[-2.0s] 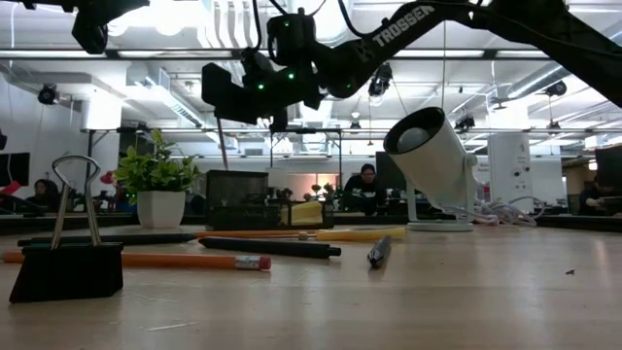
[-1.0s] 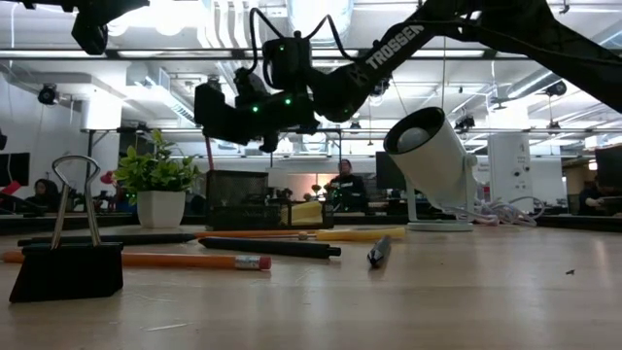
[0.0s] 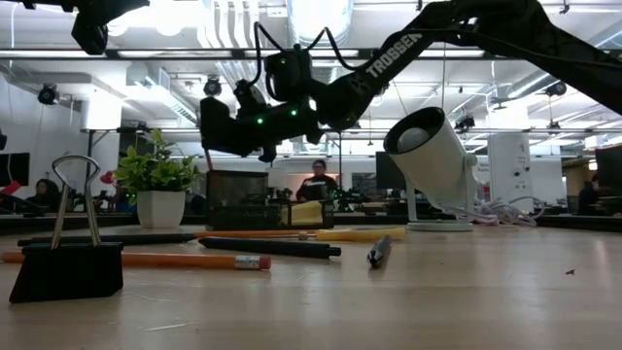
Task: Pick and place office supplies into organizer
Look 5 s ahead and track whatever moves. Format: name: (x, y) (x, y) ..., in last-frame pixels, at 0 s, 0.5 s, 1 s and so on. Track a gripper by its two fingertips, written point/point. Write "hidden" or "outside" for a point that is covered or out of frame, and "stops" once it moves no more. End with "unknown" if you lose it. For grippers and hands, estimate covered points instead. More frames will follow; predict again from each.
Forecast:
orange pencil: (209, 159) (209, 158) (210, 159) (211, 167) (213, 178) stops
robot's left gripper: (155, 10)/outside (155, 10)/outside (155, 10)/outside (155, 10)/outside (155, 10)/outside (155, 10)/outside (155, 10)/outside (155, 10)/outside (155, 10)/outside (161, 7)/outside (203, 22)/outside
robot's right gripper: (202, 142)/(202, 142) (201, 144)/(202, 145) (204, 147)/(204, 147) (204, 154)/(207, 155) (202, 146)/(210, 149) (201, 100)/(206, 105) (271, 62)/(273, 65) (372, 33)/(373, 37) (427, 40)/(427, 46) (434, 72)/(435, 76) (432, 45)/(433, 50)

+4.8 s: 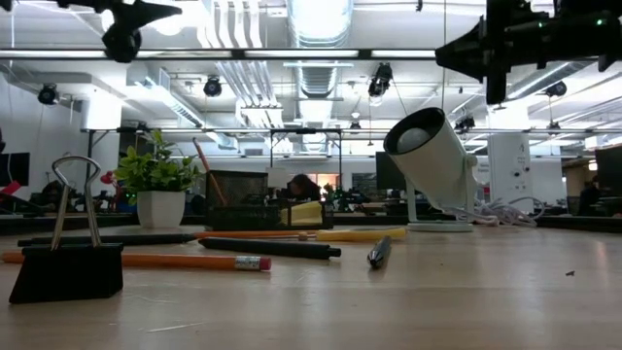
robot's left gripper: (189, 20)/outside (221, 53)/(224, 28) (191, 113)/(200, 92) (144, 178)/(151, 163) (121, 226)/(127, 220) (136, 221)/(139, 217) (119, 233)/(122, 231) (127, 229)/(130, 228) (123, 231)/(123, 230) (114, 237)/(112, 237) (110, 261)/(106, 264)
robot's right gripper: (433, 55)/(434, 60) (433, 24)/(433, 29) (431, 32)/(432, 36) stops

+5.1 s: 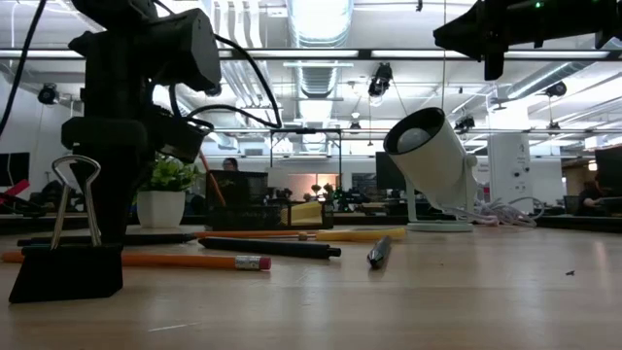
black pen: (107, 240) (106, 240) (103, 240) (93, 240) (98, 236) (145, 205) (191, 174) (236, 147) (266, 133) (274, 123) (268, 121)
robot's left gripper: (110, 262)/(106, 266) (112, 264)/(111, 265) (102, 267)/(102, 267) (106, 245)/(106, 244) (114, 240)/(113, 239) (137, 221)/(137, 220) (202, 168)/(202, 168) (248, 140)/(248, 139) (274, 125)/(275, 124) (279, 115)/(280, 115) (267, 116)/(268, 115)
robot's right gripper: (431, 36)/(432, 41) (431, 36)/(432, 41) (431, 36)/(432, 41) (431, 36)/(432, 41) (431, 36)/(432, 41) (431, 36)/(432, 41) (431, 36)/(432, 41) (431, 36)/(432, 41) (431, 32)/(432, 37) (432, 21)/(433, 26) (432, 21)/(433, 26)

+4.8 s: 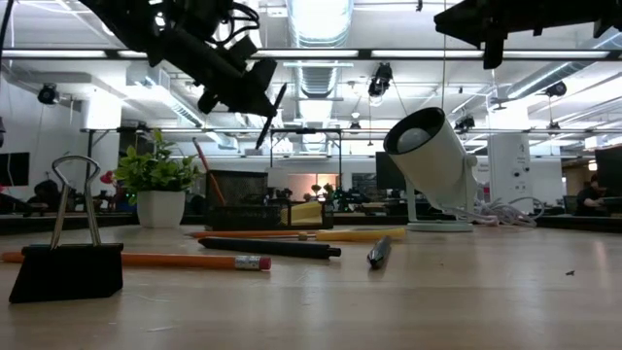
black pen: (271, 117) (261, 129) (250, 142) (247, 150) (244, 159) (243, 172) (242, 185) (241, 193) stops
robot's left gripper: (272, 112)/(273, 111) (261, 122)/(262, 122) (252, 137)/(253, 137) (247, 149)/(248, 149) (246, 150)/(250, 149) (250, 146)/(257, 144) (275, 108)/(279, 100) (277, 76)/(278, 63) (239, 59)/(240, 43) (118, 65)/(118, 47) outside

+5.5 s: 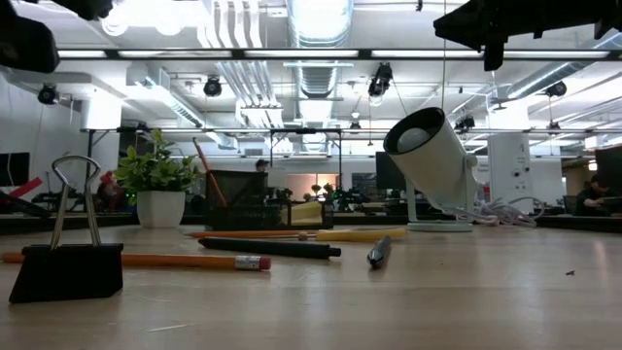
black binder clip: hidden hidden hidden hidden hidden hidden hidden hidden hidden (134, 152) (203, 150)
robot's left gripper: outside outside outside outside outside outside outside outside outside (138, 139)/(138, 139) (199, 138)/(199, 138)

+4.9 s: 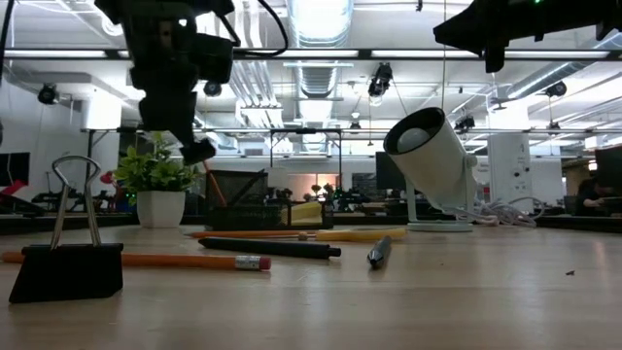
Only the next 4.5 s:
black binder clip: (196, 150) (230, 150) (249, 152) (253, 164) (237, 190) (225, 206) (221, 208) (220, 209) (225, 210) (228, 211)
robot's left gripper: (191, 139)/(191, 139) (224, 142)/(224, 142) (254, 135)/(254, 135) (254, 167)/(254, 167) (234, 184)/(234, 184) (224, 196)/(224, 196) (218, 197)/(218, 197) (219, 197)/(219, 197) (219, 196)/(220, 196) (229, 178)/(231, 177)

